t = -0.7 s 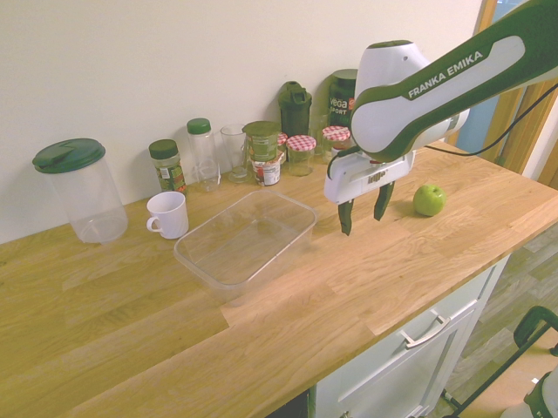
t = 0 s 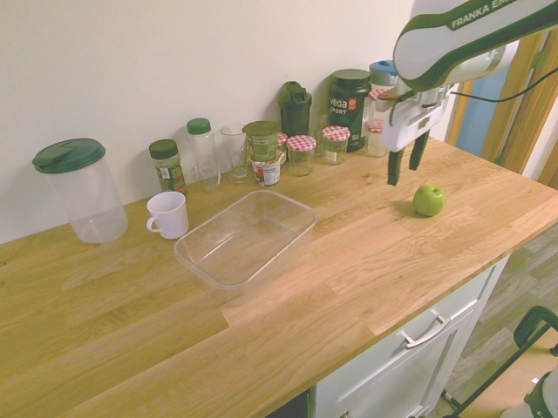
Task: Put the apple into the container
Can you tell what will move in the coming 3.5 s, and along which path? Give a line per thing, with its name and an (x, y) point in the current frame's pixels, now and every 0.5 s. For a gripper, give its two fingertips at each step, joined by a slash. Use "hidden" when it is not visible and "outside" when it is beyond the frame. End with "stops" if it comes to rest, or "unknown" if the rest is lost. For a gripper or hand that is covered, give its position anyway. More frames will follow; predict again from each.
green apple: (429, 200) (429, 200) (429, 200) (429, 200) (430, 196) (403, 170) (323, 176) (272, 203)
robot gripper: (392, 185)/(412, 170) (411, 194)/(424, 178) (430, 203)/(436, 186) (423, 211)/(432, 195) (419, 209)/(432, 193) (390, 184)/(407, 168) (309, 191)/(332, 174) (257, 219)/(282, 200)

